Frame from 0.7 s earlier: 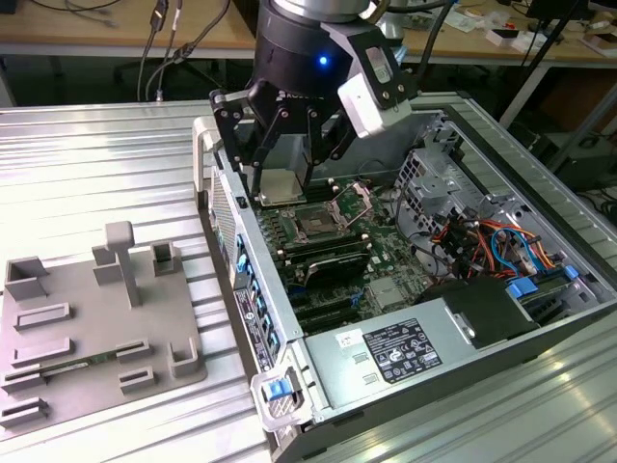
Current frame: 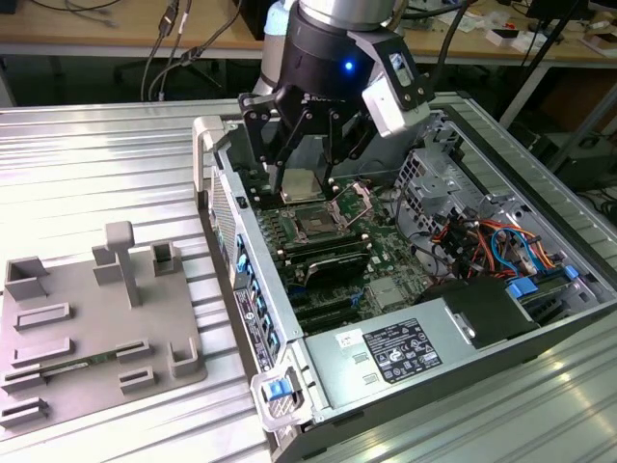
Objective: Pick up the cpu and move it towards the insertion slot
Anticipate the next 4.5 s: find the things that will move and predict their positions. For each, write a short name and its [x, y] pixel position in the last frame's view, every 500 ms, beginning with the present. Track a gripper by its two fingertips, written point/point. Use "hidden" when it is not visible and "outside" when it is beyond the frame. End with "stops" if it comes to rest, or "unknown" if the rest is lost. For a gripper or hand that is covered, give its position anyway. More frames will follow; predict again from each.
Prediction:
square silver CPU: [302, 185] [308, 185] [313, 182] [318, 176] [322, 171] [327, 165] [333, 158] [334, 155] stops
gripper: [317, 184]/[279, 187] [323, 184]/[286, 187] [329, 182]/[293, 185] [331, 175]/[296, 178] [334, 169]/[300, 171] [342, 164]/[309, 166] [347, 159]/[316, 160] [346, 154]/[316, 155] stops

